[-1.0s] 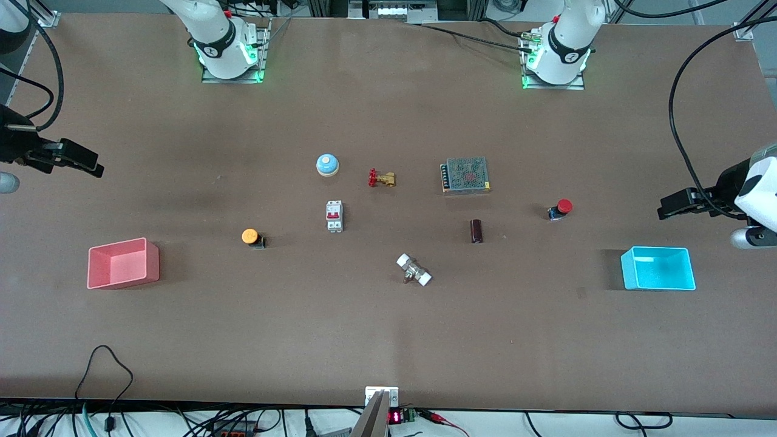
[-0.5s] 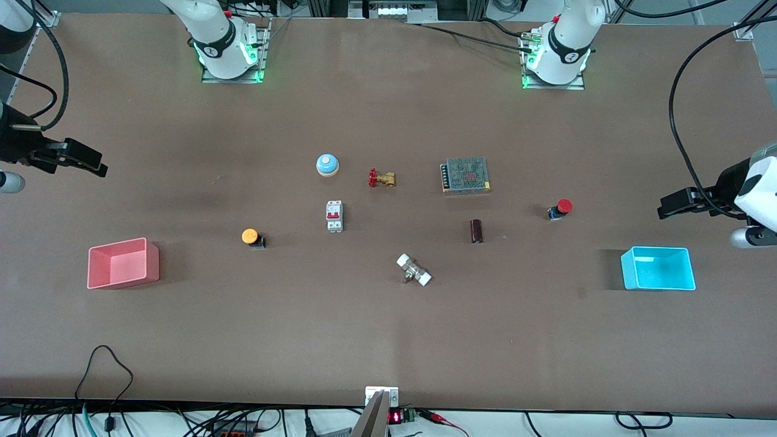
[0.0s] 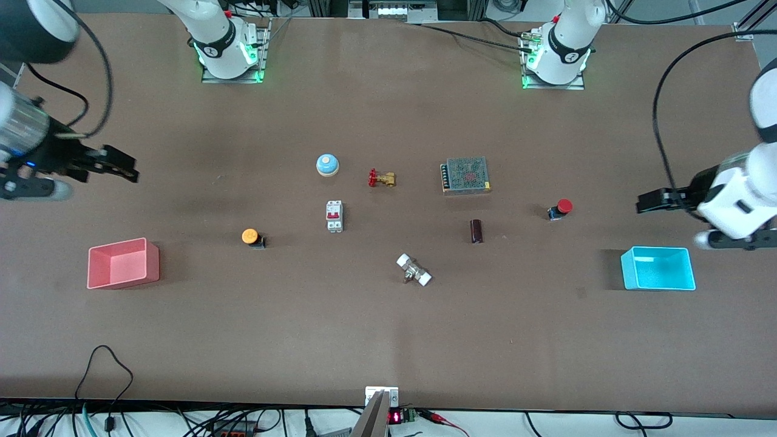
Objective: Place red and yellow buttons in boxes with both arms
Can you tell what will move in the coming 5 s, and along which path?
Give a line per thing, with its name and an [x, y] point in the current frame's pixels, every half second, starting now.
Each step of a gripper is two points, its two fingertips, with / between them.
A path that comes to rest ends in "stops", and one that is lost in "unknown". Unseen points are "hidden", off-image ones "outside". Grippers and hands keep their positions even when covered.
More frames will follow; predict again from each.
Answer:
yellow push button: [254, 238] [254, 238] [254, 238] [254, 238] [254, 238] [254, 238] [254, 238] [254, 238] [235, 241] [123, 233] [72, 244]
red push button: [560, 210] [560, 210] [560, 210] [560, 210] [560, 210] [560, 210] [560, 210] [563, 212] [598, 220] [646, 233] [663, 250]
robot's left gripper: [638, 208]/[682, 207] [583, 221]/[620, 221] [562, 218]/[593, 214] [552, 212]/[582, 208] [547, 213]/[576, 208] [545, 213]/[573, 208] [547, 211]/[566, 209] [550, 211]/[563, 210] [586, 222]/[599, 219] [635, 237]/[650, 233] [653, 253]/[668, 250]
robot's right gripper: [88, 178]/[134, 179] [162, 213]/[202, 209] [204, 238]/[240, 235] [224, 248]/[258, 244] [233, 245]/[265, 241] [238, 241]/[269, 237] [241, 241]/[268, 237] [247, 241]/[262, 239] [242, 245]/[257, 242] [117, 234]/[136, 229] [72, 249]/[90, 244]

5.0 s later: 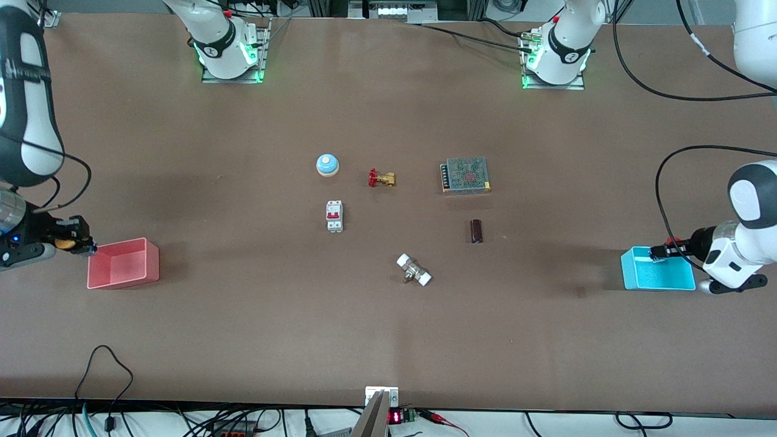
yellow push button: [70, 243] [96, 260] [105, 263] [114, 267] stops
red push button: [663, 249] [671, 260] [663, 262] [655, 263] stops
robot's left gripper: [652, 252]/[667, 249] [660, 262]/[675, 261] [650, 269]/[665, 269] [642, 266]/[656, 266] [640, 266]/[661, 266] [664, 265]/[699, 266] [664, 253]/[710, 256] [652, 221]/[696, 220] [649, 220]/[693, 218] [662, 210]/[707, 207] [663, 189]/[709, 187]
robot's right gripper: [71, 246]/[90, 241] [95, 263]/[112, 259] [104, 267]/[120, 264] [113, 270]/[128, 266] [115, 269]/[130, 266] [113, 269]/[133, 264] [102, 272]/[134, 263] [74, 254]/[113, 243] [66, 209]/[116, 198] [77, 186]/[127, 177] [78, 185]/[128, 176]

